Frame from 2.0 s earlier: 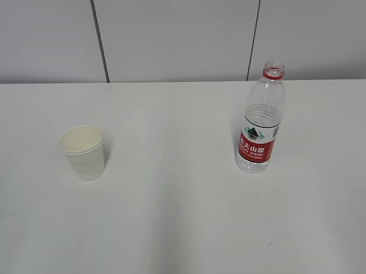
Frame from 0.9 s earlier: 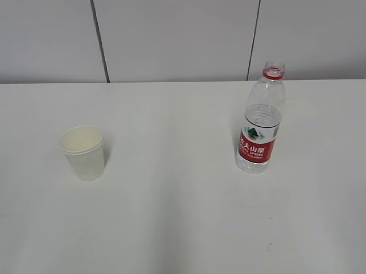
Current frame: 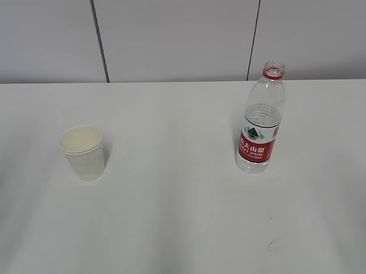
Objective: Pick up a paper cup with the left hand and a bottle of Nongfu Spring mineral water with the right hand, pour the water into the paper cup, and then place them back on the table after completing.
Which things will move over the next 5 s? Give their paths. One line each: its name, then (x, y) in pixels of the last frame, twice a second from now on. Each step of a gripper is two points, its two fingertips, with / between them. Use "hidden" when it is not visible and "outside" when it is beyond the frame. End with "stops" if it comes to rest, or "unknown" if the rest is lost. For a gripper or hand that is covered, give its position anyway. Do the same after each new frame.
robot's left gripper: outside outside outside/(10, 160) (5, 165)/(19, 169) (29, 179)/(45, 185) (47, 184)/(78, 195) (70, 161)/(98, 170) (81, 152)/(105, 159) (90, 154)/(106, 160) stops
robot's right gripper: outside outside outside outside outside outside outside outside (353, 83)/outside (317, 111)/(353, 102) (284, 139)/(313, 133)

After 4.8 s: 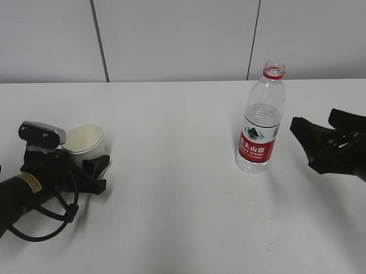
white paper cup: (85, 151) (85, 151) (85, 151) (85, 151) (86, 152) (86, 152) (87, 152) (94, 155) (117, 163) (154, 163) (175, 166)
robot's left gripper: (90, 154)/(106, 160) (90, 154)/(106, 160) (90, 154)/(106, 160) (90, 154)/(106, 160) (91, 154)/(107, 160) (92, 155)/(107, 160) (92, 155)/(107, 160) (98, 157)/(113, 164) (124, 166)/(136, 175) (164, 164)/(176, 176) (186, 172)/(197, 186)
robot's right gripper: (297, 122)/(329, 115) (280, 151)/(309, 145) (279, 150)/(308, 144) (279, 151)/(308, 144) (274, 138)/(306, 130) (256, 140)/(285, 133) (243, 141)/(269, 133) (242, 138)/(263, 131) (244, 137)/(262, 132) (243, 138)/(261, 130) (243, 137)/(260, 123)

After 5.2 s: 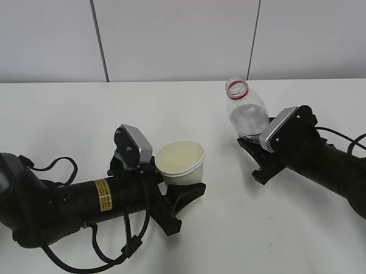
white paper cup: (181, 170) (184, 163) (185, 162) (185, 165) (186, 166) (186, 168) (187, 169) stops
clear water bottle with red label: (253, 124) (246, 121) (249, 121) (248, 118) (248, 119) (248, 120) (247, 121) (247, 120) (247, 119) (247, 112) (247, 109)
robot's left gripper: (188, 174)/(200, 189) (192, 165)/(204, 179) (193, 165)/(205, 179) (193, 168)/(205, 182) (194, 170)/(205, 184) (194, 170)/(205, 185) (195, 172)/(206, 187) (195, 173)/(206, 187) stops
robot's right gripper: (243, 139)/(258, 122) (241, 134)/(255, 114) (252, 130)/(263, 110) (256, 124)/(266, 103) (256, 124)/(265, 102) (257, 124)/(264, 102) (258, 123)/(264, 101) (258, 122)/(264, 100) (258, 120)/(263, 98) (259, 114)/(265, 93) (260, 107)/(265, 86)

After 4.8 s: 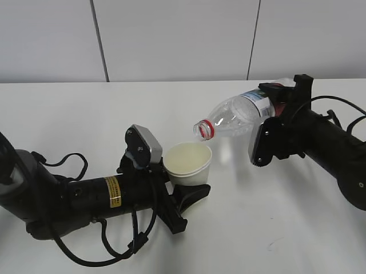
clear water bottle with red label: (248, 109) (247, 109) (246, 109) (246, 109) (246, 108) (246, 108) (246, 108) (247, 108) (251, 105) (256, 102) (268, 90)
robot's right gripper: (260, 109)/(265, 87) (261, 107)/(265, 86) (261, 107)/(265, 85) (261, 107)/(265, 85) (261, 106)/(265, 85) (261, 106)/(265, 85) (261, 106)/(265, 84) (261, 106)/(265, 84) (260, 108)/(266, 86) (259, 110)/(270, 88) (255, 106)/(276, 92)

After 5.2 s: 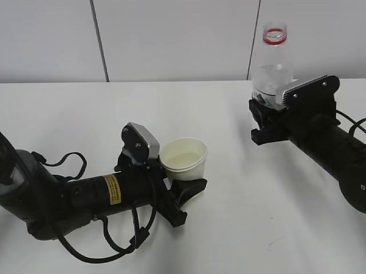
white paper cup: (184, 167) (178, 162) (148, 150) (118, 137) (88, 124) (89, 126) (89, 128) stops
clear water bottle with red label: (273, 84) (281, 79) (280, 82) (280, 85) (280, 87) (279, 87) (279, 87) (279, 87) (279, 87) (279, 88) (277, 91)
robot's left gripper: (190, 171)/(201, 184) (183, 165)/(195, 177) (145, 144)/(158, 152) (109, 128)/(123, 133) (92, 128)/(108, 132) (92, 132)/(108, 136) (92, 133)/(108, 137) (93, 133)/(108, 137) (90, 134)/(109, 139) (84, 132)/(108, 137) (73, 140)/(98, 146)
robot's right gripper: (255, 104)/(276, 95) (260, 100)/(282, 96) (260, 104)/(282, 100) (260, 106)/(281, 103) (260, 107)/(281, 103) (260, 107)/(281, 103) (259, 107)/(281, 103) (259, 107)/(281, 103) (259, 107)/(281, 103) (259, 107)/(280, 103) (258, 111)/(280, 107)

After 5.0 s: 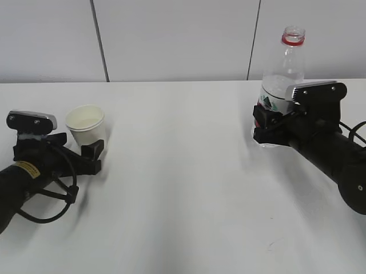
clear water bottle with red label: (278, 90) (270, 99) (267, 102) (264, 105) (261, 107) stops
robot's left gripper: (74, 138)/(99, 143) (62, 147)/(88, 152) (60, 146)/(87, 151) (61, 146)/(88, 151) (62, 146)/(89, 152) (62, 146)/(89, 152) (62, 146)/(89, 152) (59, 140)/(86, 146) (42, 139)/(72, 144) (18, 169)/(51, 170) outside/(15, 180)
robot's right gripper: (259, 110)/(280, 106) (251, 118)/(271, 114) (247, 123)/(266, 119) (245, 125)/(265, 120) (244, 124)/(264, 120) (241, 126)/(267, 120) (244, 130)/(272, 123) (259, 136)/(291, 129) (279, 139)/(311, 134) (320, 149)/(356, 146) (363, 182)/outside

